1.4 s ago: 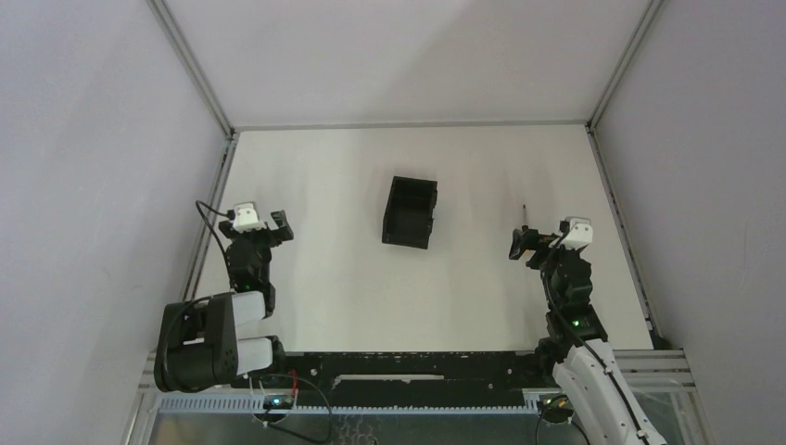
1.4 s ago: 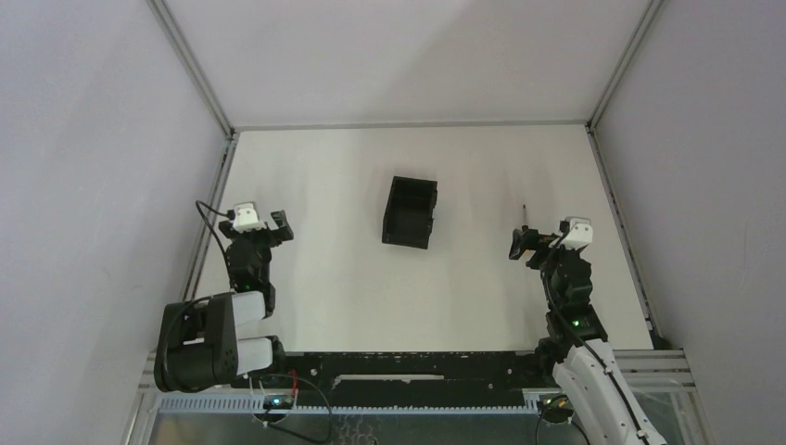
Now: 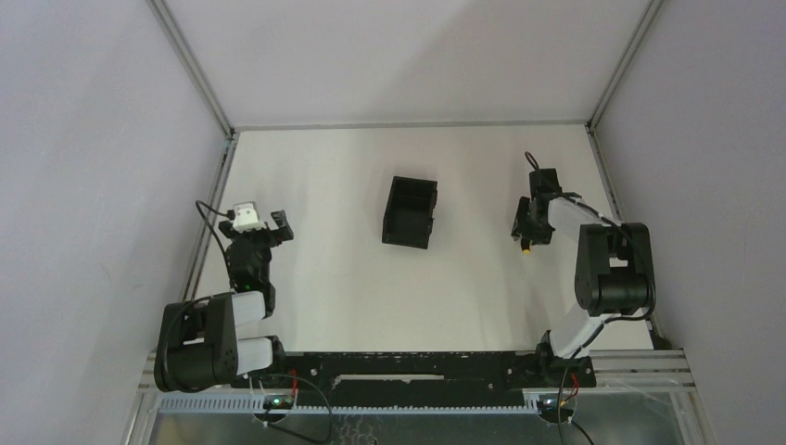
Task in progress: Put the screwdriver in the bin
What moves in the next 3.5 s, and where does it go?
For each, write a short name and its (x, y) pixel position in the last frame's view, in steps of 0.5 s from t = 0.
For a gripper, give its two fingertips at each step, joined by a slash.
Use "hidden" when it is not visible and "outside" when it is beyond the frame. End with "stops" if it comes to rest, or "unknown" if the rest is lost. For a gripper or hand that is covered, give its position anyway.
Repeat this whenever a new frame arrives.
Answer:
screwdriver with black and yellow handle: (526, 231) (518, 195) (472, 184) (426, 198) (414, 211) (412, 219) stops
right gripper: (516, 236)/(531, 240) (511, 205)/(521, 208) (467, 197)/(476, 200) (418, 208)/(428, 211) (404, 218)/(420, 219) (397, 217)/(420, 217) (459, 203)/(482, 207) (493, 197)/(515, 203)

